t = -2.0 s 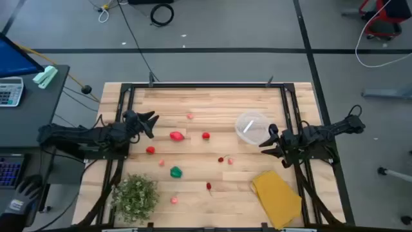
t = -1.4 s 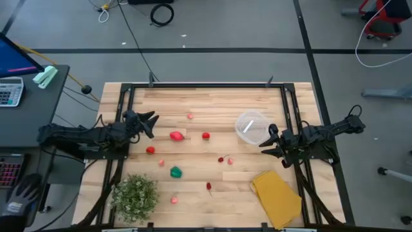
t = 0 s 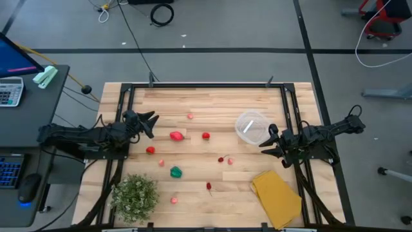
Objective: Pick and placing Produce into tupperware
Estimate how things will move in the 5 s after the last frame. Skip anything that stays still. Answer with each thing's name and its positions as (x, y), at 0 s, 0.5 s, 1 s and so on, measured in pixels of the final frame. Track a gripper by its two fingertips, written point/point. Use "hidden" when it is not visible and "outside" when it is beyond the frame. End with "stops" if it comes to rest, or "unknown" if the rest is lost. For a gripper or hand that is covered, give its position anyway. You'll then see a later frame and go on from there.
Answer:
robot's right gripper: (261, 152)/(259, 146) (261, 152)/(259, 146) (261, 152)/(259, 146) (261, 152)/(259, 146) (261, 149)/(259, 144) (260, 148)/(259, 142) (266, 145)/(266, 139) (269, 150)/(269, 144) (265, 127)/(266, 121) (241, 120)/(244, 114) (225, 111)/(228, 105)

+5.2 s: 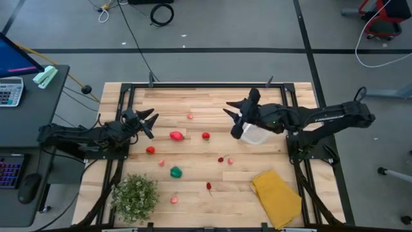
robot's right gripper: (224, 108)/(227, 103) (223, 105)/(228, 98) (223, 102)/(228, 95) (219, 102)/(223, 95) (211, 131)/(212, 122) (211, 146)/(210, 137) (210, 146)/(209, 138) (207, 146)/(207, 138) (207, 143)/(207, 137) (207, 139)/(207, 135) (209, 131)/(209, 131)

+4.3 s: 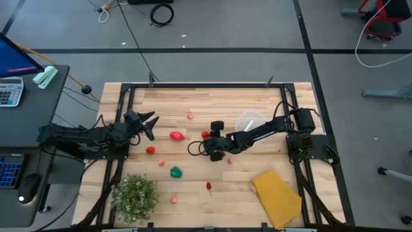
small red strawberry: (205, 135) hidden hidden hidden hidden hidden hidden hidden (243, 131) stops
robot's left gripper: (155, 112)/(159, 116) (155, 112)/(159, 116) (155, 112)/(159, 116) (155, 112)/(159, 116) (155, 112)/(159, 116) (155, 112)/(159, 116) (155, 112)/(159, 116) (160, 118)/(163, 123) (152, 105)/(154, 112) (172, 110)/(175, 118) (181, 124)/(181, 132)
robot's right gripper: (207, 140)/(207, 135) (208, 135)/(208, 135) (217, 115)/(217, 115) (252, 118)/(253, 118) (254, 130)/(254, 130) (247, 134)/(248, 132) (236, 124)/(240, 120) (213, 126)/(216, 121) (214, 124)/(216, 119) stops

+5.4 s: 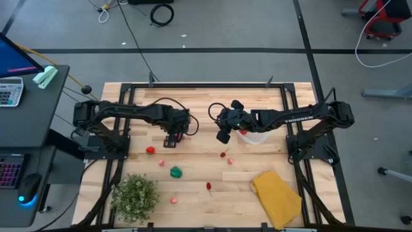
large pinkish-red fruit: (177, 136) (177, 136) (177, 136) hidden (231, 121) (248, 121) (255, 121) stops
robot's left gripper: (179, 128)/(178, 139) (178, 132)/(176, 142) (178, 133)/(177, 142) (191, 134)/(190, 143) (236, 112)/(236, 122) (253, 116)/(254, 126) (254, 116)/(257, 125) (251, 117)/(254, 126) (232, 102)/(233, 111) (192, 106)/(194, 113) (193, 117)/(194, 124)
robot's right gripper: (215, 122)/(217, 117) (215, 122)/(218, 117) (218, 123)/(220, 118) (247, 115)/(250, 112) (257, 113)/(261, 110) (271, 102)/(275, 100) (267, 113)/(271, 110) (267, 113)/(271, 110) (265, 114)/(268, 111) (260, 120)/(264, 118) (260, 121)/(264, 118)

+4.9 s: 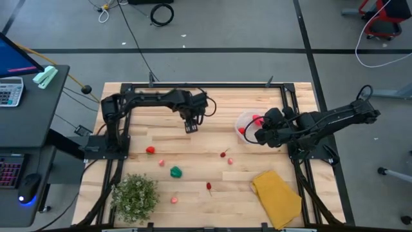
large pinkish-red fruit: (258, 121) (258, 121) (258, 121) (258, 121) (258, 121) (258, 121) (258, 121) (258, 121) (257, 121) (254, 121) (247, 121)
small pink cherry: hidden hidden hidden hidden hidden hidden hidden (233, 117) (241, 120) hidden (248, 139)
robot's left gripper: (192, 116)/(194, 123) (190, 109)/(193, 115) (191, 110)/(194, 116) (190, 110)/(193, 116) (190, 111)/(194, 117) (189, 113)/(192, 119) (197, 116)/(198, 116) (239, 116)/(239, 117) (247, 123)/(248, 123) (246, 128)/(247, 130) (246, 126)/(248, 135)
robot's right gripper: (260, 121)/(264, 118) (260, 121)/(264, 118) (260, 121)/(264, 118) (260, 121)/(264, 118) (260, 121)/(264, 118) (260, 121)/(264, 118) (260, 121)/(264, 118) (260, 118)/(264, 115) (262, 112)/(266, 109) stops

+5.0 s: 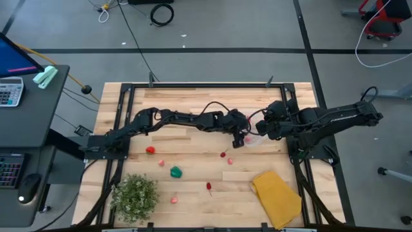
large pinkish-red fruit: (247, 121) (244, 125) (242, 129) stops
small pink cherry: (248, 139) hidden hidden hidden hidden (234, 129) (234, 129) (234, 129) (234, 129) hidden (234, 129)
clear plastic tupperware: (250, 130) (247, 135) (243, 139) stops
robot's left gripper: (246, 126)/(248, 135) (239, 133)/(240, 140) (234, 132)/(235, 139) (218, 133)/(218, 140) (215, 157)/(215, 163) (220, 149)/(221, 158) (223, 151)/(226, 158) (223, 152)/(225, 156) (213, 152)/(213, 153) (241, 141)/(241, 143) (238, 143)/(239, 144)
robot's right gripper: (263, 111)/(267, 108) (263, 111)/(267, 108) (263, 111)/(266, 108) (262, 113)/(266, 110) (261, 116)/(265, 113) (261, 116)/(264, 113) (261, 117)/(264, 113) (261, 117)/(264, 113) (264, 117)/(268, 113) stops

